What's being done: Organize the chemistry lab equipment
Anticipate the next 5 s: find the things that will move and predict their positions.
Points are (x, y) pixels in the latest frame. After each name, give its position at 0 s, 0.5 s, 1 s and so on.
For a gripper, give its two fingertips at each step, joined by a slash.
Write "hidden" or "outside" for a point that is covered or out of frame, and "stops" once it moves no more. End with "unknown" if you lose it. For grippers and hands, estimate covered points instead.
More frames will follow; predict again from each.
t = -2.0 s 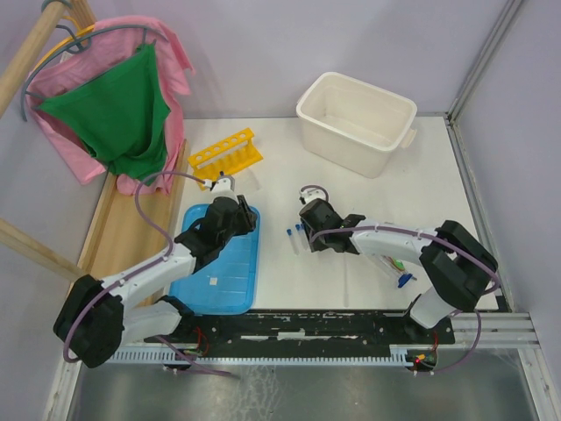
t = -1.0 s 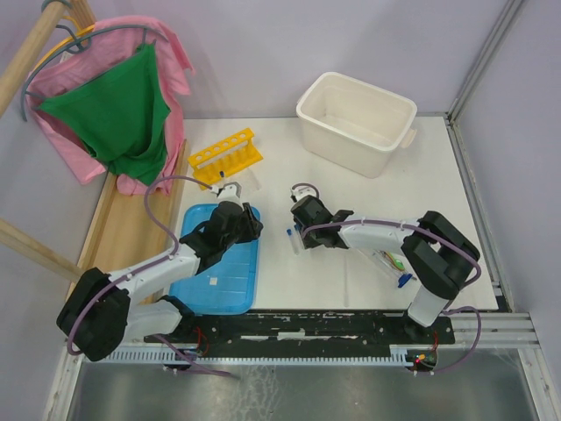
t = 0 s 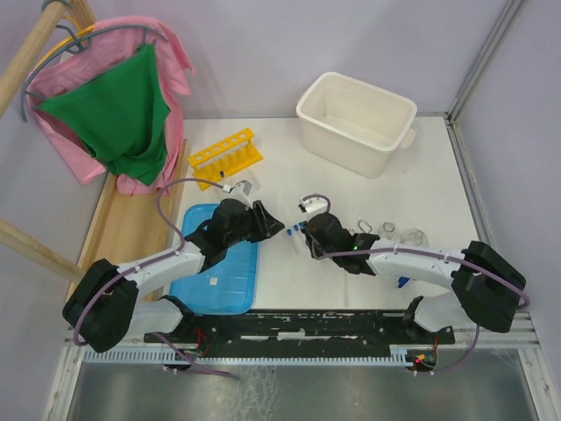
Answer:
blue-capped test tube: (308, 234) (300, 239) (301, 238) (299, 238) (298, 239) (296, 240) (285, 235) (221, 197) hidden hidden hidden
robot's left gripper: (275, 227)/(283, 225) (289, 228)/(296, 225) (283, 232)/(290, 229) (287, 235)/(295, 232) (289, 234)/(296, 231) (292, 232)/(295, 232) (279, 227)/(281, 226) (214, 188)/(216, 187) (200, 183)/(203, 182) (206, 168)/(209, 166) (209, 169)/(211, 168)
robot's right gripper: (309, 240)/(310, 240) (299, 246)/(299, 245) (302, 244)/(303, 244) (301, 247)/(302, 247) (297, 250)/(298, 250) (297, 250)/(297, 250) (293, 255)/(303, 248) (298, 256)/(308, 249) (295, 249)/(305, 243) (296, 238)/(307, 233) (296, 238)/(306, 233)

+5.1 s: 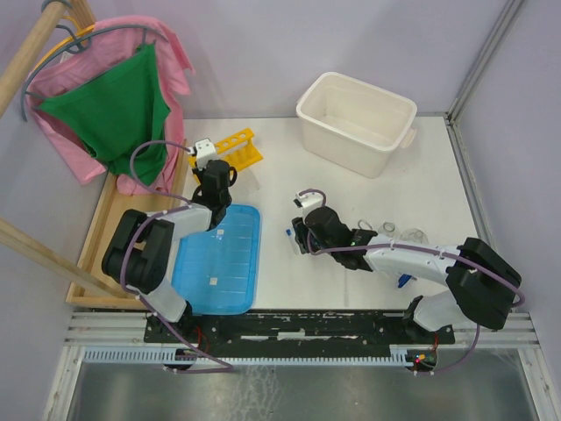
robot's left gripper: (209, 169)/(212, 168) (210, 169)/(212, 168) (210, 170)/(213, 169) (212, 170)/(215, 169) (213, 170)/(219, 168) (218, 167)/(227, 164) (253, 205)/(261, 204) (255, 220)/(262, 219) (257, 224)/(265, 223) (280, 219)/(287, 217) (295, 223)/(302, 221)
robot's right gripper: (297, 238)/(307, 232) (297, 238)/(307, 233) (297, 238)/(307, 233) (295, 238)/(306, 232) (296, 239)/(306, 233) (297, 239)/(307, 234) (302, 239)/(310, 236) (301, 243)/(308, 239) (302, 241)/(304, 241) (309, 240)/(310, 240) (300, 247)/(302, 246)

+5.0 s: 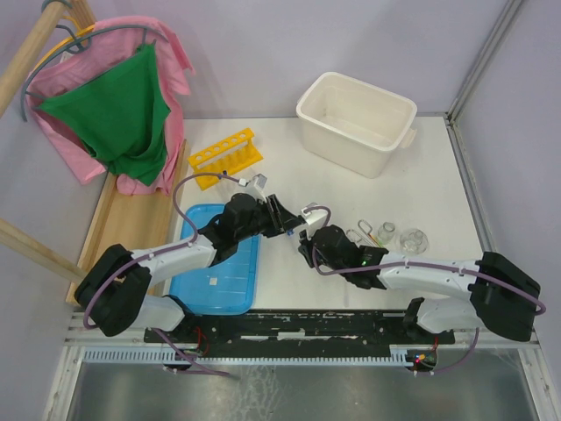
robot's left gripper: (295, 223)/(302, 221) (291, 223)/(299, 221) (296, 225)/(303, 223) (298, 228)/(301, 228) (295, 229)/(297, 229) (271, 187)/(274, 187) (224, 168)/(227, 167) (230, 157)/(234, 156) (234, 161)/(237, 160) stops
robot's right gripper: (301, 247)/(302, 246) (304, 244)/(305, 244) (304, 245)/(306, 244) (306, 244)/(307, 243) (301, 248)/(311, 242) (303, 248)/(314, 241) (304, 251)/(314, 244) (300, 247)/(310, 241) stops

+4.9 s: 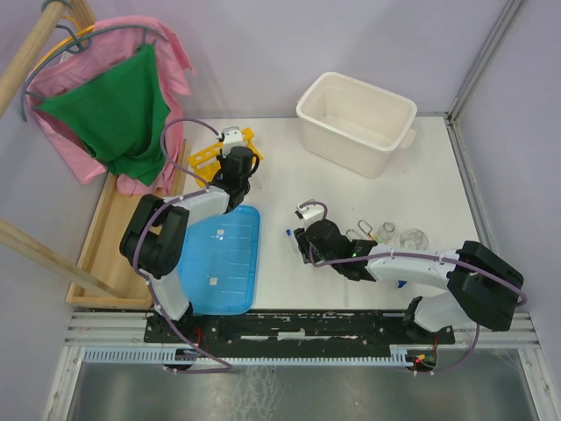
blue-capped test tube: (292, 242) (292, 242) (292, 242) (292, 242) hidden hidden hidden (295, 253) (295, 249) stops
robot's left gripper: (232, 164)/(235, 163) (232, 165)/(235, 164) (233, 168)/(236, 168) (233, 169)/(242, 168) (246, 178)/(255, 176) (247, 211)/(255, 209) (248, 215)/(256, 213) (260, 219)/(269, 217) (280, 227)/(288, 225) (283, 233)/(291, 232) (291, 234)/(292, 234)
robot's right gripper: (300, 246)/(311, 240) (300, 246)/(311, 240) (300, 246)/(312, 240) (300, 246)/(312, 240) (290, 243)/(299, 238) (293, 248)/(300, 245) (294, 249)/(297, 247) (300, 259)/(301, 259) (298, 254)/(299, 254) stops

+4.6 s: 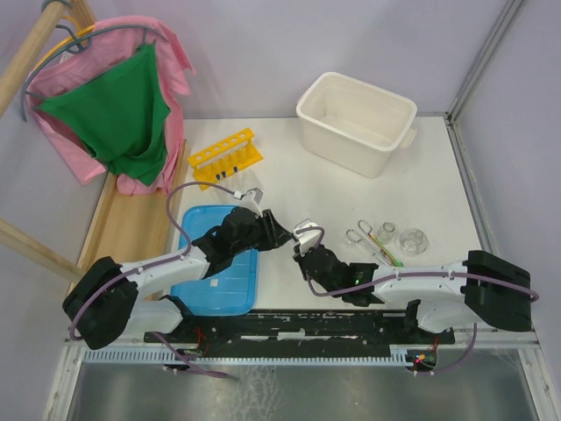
blue-capped test tube: (295, 246) (295, 246) (264, 219) hidden hidden hidden hidden hidden hidden hidden hidden
robot's left gripper: (284, 236)/(292, 234) (292, 234)/(292, 234) (267, 207)/(267, 207) (217, 170)/(217, 170) (225, 161)/(225, 161) (226, 160)/(226, 160) (227, 162)/(227, 162) (232, 165)/(232, 165) (229, 165)/(229, 165) (230, 167)/(230, 167) (229, 168)/(233, 168)
robot's right gripper: (297, 254)/(297, 254) (298, 255)/(300, 254) (298, 256)/(307, 250) (299, 256)/(310, 250) (303, 250)/(315, 244) stops

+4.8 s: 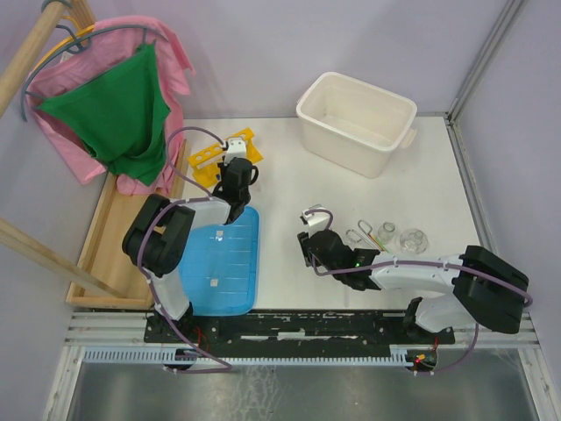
white plastic bin: (356, 124) (356, 124) (356, 124) (356, 124) (356, 124) (355, 124) (349, 128) (338, 137) (318, 160) (308, 172) (308, 172)
robot's left gripper: (230, 168)/(231, 168) (227, 166)/(235, 165) (236, 179)/(242, 177) (248, 211)/(249, 211) (255, 219)/(258, 219) (253, 224)/(257, 224) (255, 231)/(258, 230) (257, 231)/(260, 230) (257, 227)/(260, 227) (251, 214)/(254, 213) (252, 212)/(255, 212)
robot's right gripper: (303, 247)/(315, 241) (303, 247)/(316, 241) (316, 236)/(328, 231) (360, 210)/(371, 208) (344, 137)/(368, 136) (318, 115)/(337, 112) (317, 126)/(332, 122) (303, 147)/(316, 142) (283, 195)/(294, 187) (287, 193)/(302, 183) (351, 123)/(371, 118)

